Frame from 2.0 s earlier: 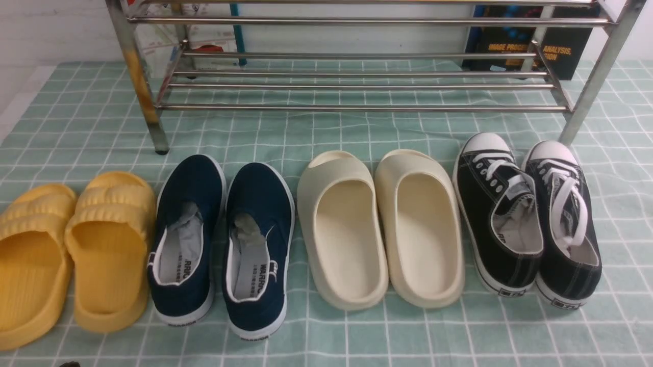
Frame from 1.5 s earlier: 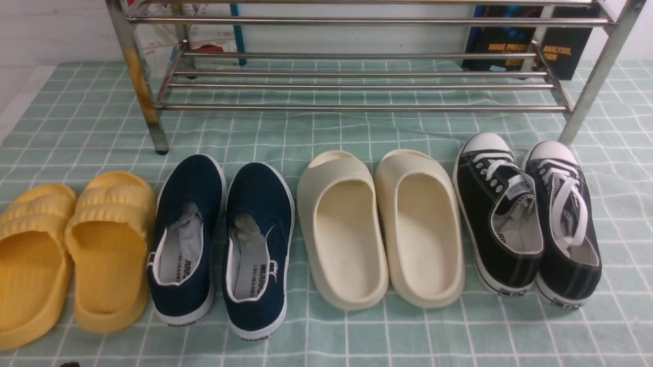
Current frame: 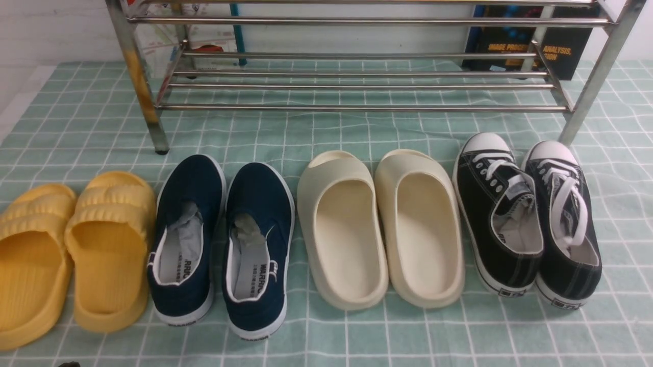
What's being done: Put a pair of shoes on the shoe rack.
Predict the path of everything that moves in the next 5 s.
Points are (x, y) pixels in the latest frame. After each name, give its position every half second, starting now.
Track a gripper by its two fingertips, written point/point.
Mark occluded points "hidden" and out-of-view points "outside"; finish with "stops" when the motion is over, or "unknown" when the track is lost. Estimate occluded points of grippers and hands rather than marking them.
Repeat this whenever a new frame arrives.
black lace-up sneaker: (498, 214) (498, 214) (497, 215) (489, 183) (476, 129) (469, 112) (465, 118) (457, 102) (457, 92) (463, 87) (467, 83)
robot's right gripper: outside (564, 221)/(566, 221) (489, 242)/(517, 234) (482, 246)/(484, 245) (470, 162)/(472, 161) (452, 142)/(454, 142) (444, 151)/(446, 150) (432, 118)/(434, 118) (429, 104)/(431, 104) (444, 98)/(446, 98) (440, 88)/(472, 81)

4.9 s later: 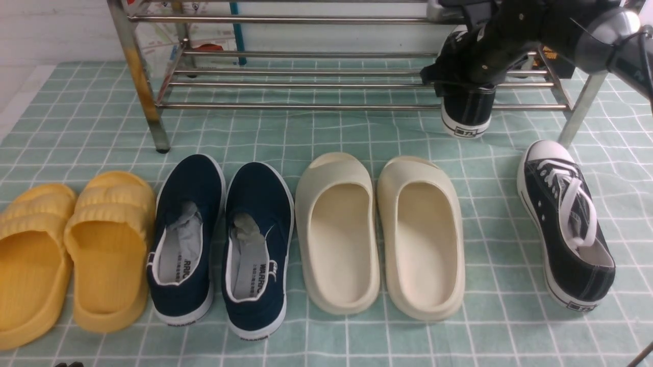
black lace-up sneaker: (467, 83) (467, 85) (467, 83) (482, 84) (479, 83) stops
robot's right gripper: (439, 91)/(464, 85) (435, 109)/(454, 103) (459, 120)/(460, 120) (463, 102)/(463, 102) (505, 147)/(506, 146) (505, 130)/(506, 130) (494, 122)/(495, 121) (622, 151)/(623, 150) outside outside outside

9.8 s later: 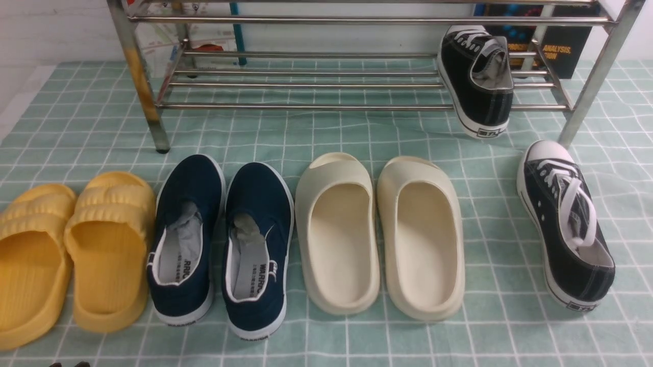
black lace-up sneaker: (565, 225) (565, 225) (566, 226) (568, 227) (571, 226) (559, 159) (547, 92) (544, 84) (541, 84) stops
robot's right gripper: outside (622, 203)/(624, 203) (537, 251)/(565, 245) (537, 233)/(582, 223) (560, 254)/(562, 253) (563, 169)/(565, 169) (530, 123)/(531, 123) (526, 111)/(528, 111) (518, 106)/(528, 101) (511, 105)/(549, 94) (551, 129)/(551, 129)

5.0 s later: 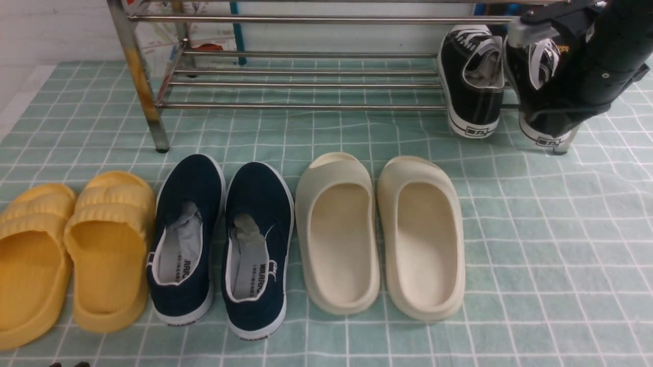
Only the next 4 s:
robot's right gripper: (551, 129)/(551, 129) (552, 126)/(552, 126) (541, 132)/(542, 131) (613, 152)/(614, 152) outside outside outside outside outside

